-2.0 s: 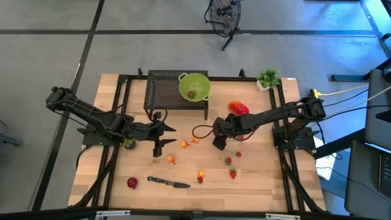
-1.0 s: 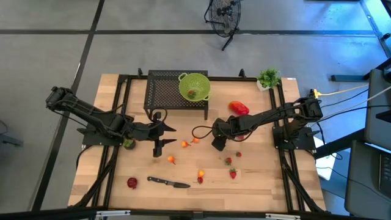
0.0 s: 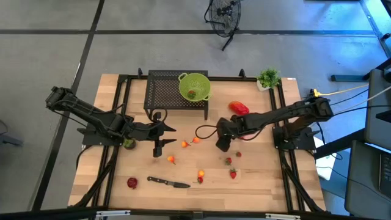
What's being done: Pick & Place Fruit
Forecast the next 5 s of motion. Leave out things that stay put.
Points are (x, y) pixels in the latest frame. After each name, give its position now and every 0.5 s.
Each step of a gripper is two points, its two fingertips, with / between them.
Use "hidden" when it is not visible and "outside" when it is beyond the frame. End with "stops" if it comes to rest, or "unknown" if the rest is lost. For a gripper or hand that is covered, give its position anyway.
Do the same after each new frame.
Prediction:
dark red round fruit: hidden hidden hidden (206, 100) (207, 78) (203, 76) (200, 85) (200, 87) (199, 88) (196, 90) (193, 93)
strawberry: (192, 94) (192, 94) (192, 94) (192, 94) (192, 94) (192, 94) (192, 94) (196, 90) (197, 90) (195, 88) (194, 86)
robot's right gripper: (220, 139)/(224, 133) (218, 137)/(221, 131) (207, 128)/(209, 121) (203, 102)/(206, 95) (208, 78)/(212, 73) (198, 80)/(203, 74) (199, 89)/(203, 83) (199, 91)/(203, 85) (197, 92)/(201, 85) (196, 93)/(201, 86) (195, 91)/(200, 82)

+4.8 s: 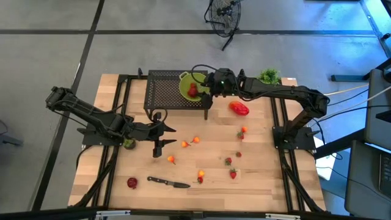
robot's left gripper: (176, 132)/(177, 140) (175, 134)/(175, 143) (174, 140)/(173, 148) (177, 139)/(174, 148) (183, 146)/(179, 155) (183, 148)/(178, 157) (177, 152)/(171, 162) (175, 157)/(169, 165) (175, 155)/(169, 163) (175, 156)/(169, 163) (174, 158)/(169, 164)
robot's right gripper: (196, 94)/(201, 85) (199, 94)/(203, 84) (211, 107)/(213, 98) (216, 118)/(217, 112) (226, 120)/(227, 115) (232, 126)/(233, 122) stops

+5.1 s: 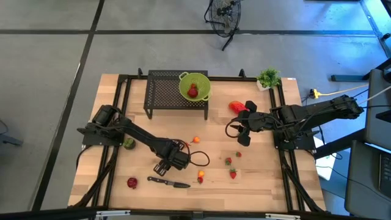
small orange pear: hidden hidden hidden hidden (185, 134) (189, 115) (192, 90) (188, 73) (190, 73) (193, 80) (192, 87)
robot's left gripper: (174, 158)/(169, 164) (173, 158)/(169, 162) (173, 158)/(170, 162) (181, 154)/(179, 158) (188, 136)/(186, 141) (193, 114)/(192, 119) (195, 83)/(196, 89) (190, 71)/(192, 75) (192, 70)/(194, 74) (194, 80)/(196, 84) (193, 86)/(194, 91)

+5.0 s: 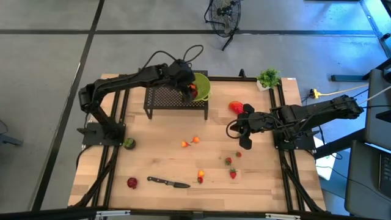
robot's left gripper: (193, 86)/(194, 91) (193, 87)/(194, 91) (192, 86)/(194, 92) (193, 83)/(196, 89) (190, 83)/(192, 91) (186, 100)/(187, 108) (182, 116)/(183, 124) (179, 129)/(180, 137) (179, 138)/(179, 146) (178, 142)/(178, 150) (175, 144)/(175, 152)
robot's right gripper: (230, 129)/(230, 128) (230, 129)/(230, 128) (230, 129)/(230, 128) (232, 129)/(232, 129) (237, 131)/(238, 130) (239, 131)/(241, 128) (239, 133)/(243, 128) (239, 142)/(241, 136) (241, 143)/(246, 138) (240, 141)/(247, 135) (237, 137)/(244, 132)

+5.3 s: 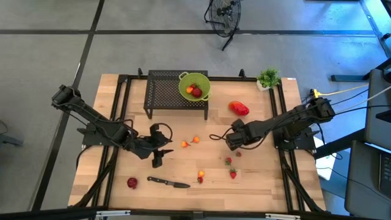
strawberry: hidden hidden hidden hidden hidden (197, 112) (197, 102) (199, 90) (203, 90) stops
robot's left gripper: (172, 142)/(173, 150) (173, 141)/(174, 149) (168, 141)/(168, 149) (164, 138)/(166, 146) stops
robot's right gripper: (236, 138)/(243, 133) (237, 139)/(243, 135) (238, 140)/(242, 137) (225, 140)/(229, 136) (212, 136)/(215, 132) (199, 123)/(202, 118) (194, 107)/(197, 102) (196, 93)/(200, 88) (200, 92)/(204, 87) stops

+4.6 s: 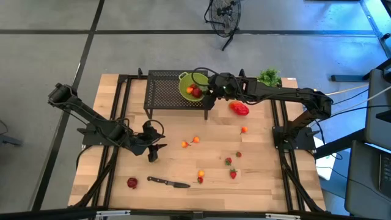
robot's left gripper: (165, 138)/(167, 145) (165, 138)/(167, 145) (165, 139)/(167, 147) (172, 136)/(172, 147) (176, 131)/(176, 142) (184, 136)/(183, 147) (187, 139)/(186, 150) (185, 139)/(185, 149) (185, 139)/(185, 149) (185, 141)/(185, 148) (185, 142)/(185, 148)
robot's right gripper: (202, 92)/(205, 88) (201, 93)/(206, 87) (199, 90)/(205, 83) (216, 93)/(220, 86) (225, 101)/(228, 96) (229, 107)/(230, 105) (231, 109)/(232, 108) stops

